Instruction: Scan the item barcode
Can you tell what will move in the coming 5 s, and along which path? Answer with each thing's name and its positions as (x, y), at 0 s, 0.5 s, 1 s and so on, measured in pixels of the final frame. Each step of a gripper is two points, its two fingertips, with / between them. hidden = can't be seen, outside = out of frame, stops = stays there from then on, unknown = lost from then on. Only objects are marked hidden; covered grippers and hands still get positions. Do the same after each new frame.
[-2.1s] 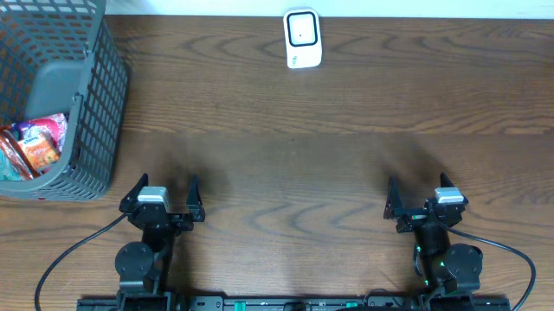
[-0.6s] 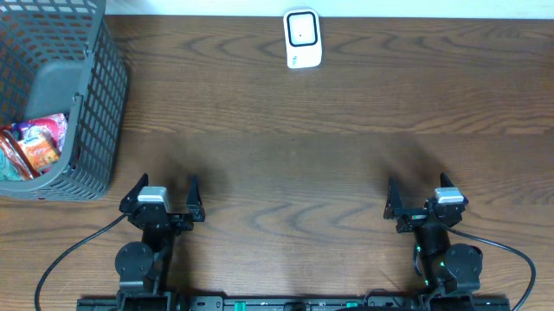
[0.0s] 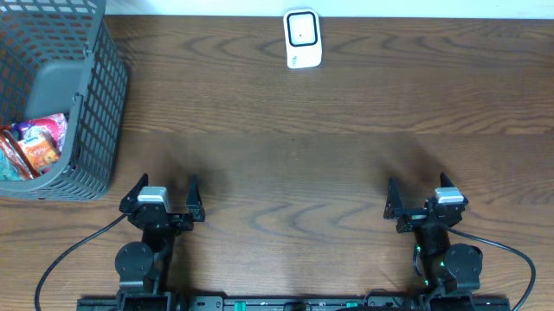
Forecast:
robot's left gripper: (148, 175)/(194, 177) (180, 166)/(221, 184) (161, 161)/(213, 194) (155, 83)/(207, 100) (64, 12)/(128, 17) outside/(19, 61) outside/(22, 107) (10, 156)/(50, 132) (19, 157)/(52, 139) (20, 164)/(50, 149) (23, 159)/(53, 145)

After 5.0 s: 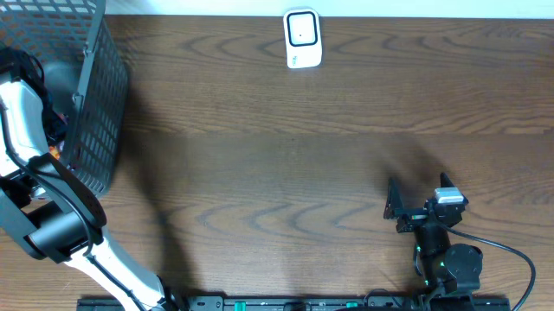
small orange packet: (38, 151) (42, 150) (43, 150) hidden hidden (76, 19) (241, 22) hidden hidden hidden (321, 124)
robot's left gripper: (23, 159)/(53, 145) (27, 154)/(56, 140) (41, 159)/(60, 150) (46, 156)/(49, 154) outside (96, 23)/(100, 21) (248, 41)/(253, 41) (302, 86)/(305, 86) (299, 101)/(303, 100) (311, 116)/(316, 115) (308, 113)/(326, 111)

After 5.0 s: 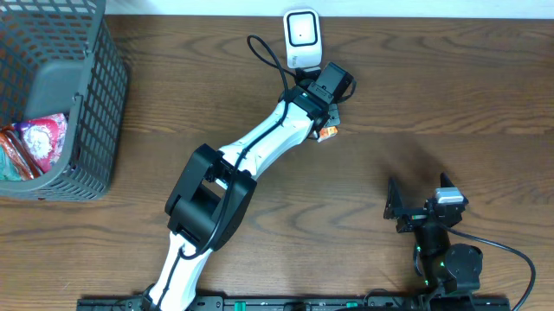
pink and purple pouch: (41, 141) (41, 141) (41, 141) (41, 141) (41, 141) (41, 141) (41, 141) hidden hidden hidden (35, 62)
red snack bar: (17, 155) (17, 155) hidden hidden hidden hidden hidden (14, 152) (14, 152) (28, 157) (52, 165)
robot's left gripper: (308, 113)/(326, 111) (267, 67)/(299, 67) (100, 44)/(139, 27) outside/(29, 48) outside/(19, 89) (18, 138)/(54, 122) (35, 151)/(70, 139) (45, 149)/(79, 139) (55, 155)/(68, 151) (60, 140)/(62, 140) (23, 71)/(25, 70)

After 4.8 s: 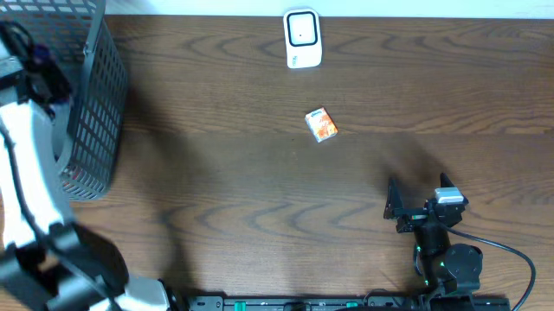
small orange packet: (321, 124) (321, 124) (321, 124) (321, 124) (321, 124) (321, 124) (323, 122) (328, 117) (334, 114) stops
pink and purple pouch: (45, 76) (21, 40) (55, 22) (215, 39) (269, 84) (281, 108) (289, 119) (294, 111) stops
robot's left gripper: (37, 82)/(39, 81) (21, 53)/(23, 52) (73, 26)/(75, 25) (217, 47)/(219, 46) (272, 90)/(274, 90) (287, 115)/(289, 115) (299, 123)/(301, 123) (307, 113)/(316, 111) (299, 110)/(324, 108) (255, 78)/(292, 75) (132, 37)/(178, 27)

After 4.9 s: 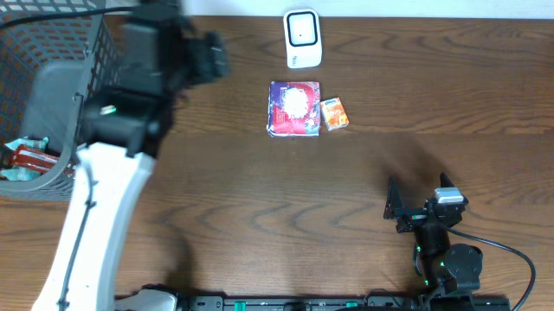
red snack bar: (54, 166) (54, 166) (54, 166) (54, 166) (54, 166) (54, 166) (50, 160) (30, 105) (100, 54) (186, 72) (254, 101)
robot's left gripper: (168, 43)/(212, 37) outside/(38, 31) outside/(10, 99) (14, 167)/(40, 131) (34, 181)/(60, 148) (41, 184)/(64, 155) (54, 172)/(55, 170) (1, 87)/(2, 85) (73, 28)/(74, 27) (219, 50)/(220, 50) (257, 99)/(258, 99)

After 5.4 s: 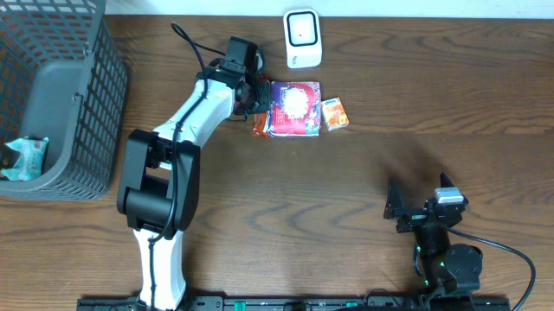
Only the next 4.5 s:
teal packet: (25, 159) hidden hidden (25, 159) (25, 159) hidden hidden hidden (28, 19) (18, 13)
robot's left gripper: (259, 102)/(266, 102) (255, 66)/(273, 65) (48, 4)/outside outside outside/(29, 143) (13, 163)/(44, 158) (22, 166)/(53, 163) (37, 165)/(40, 165) (38, 66)/(42, 65) (53, 27)/(58, 26)

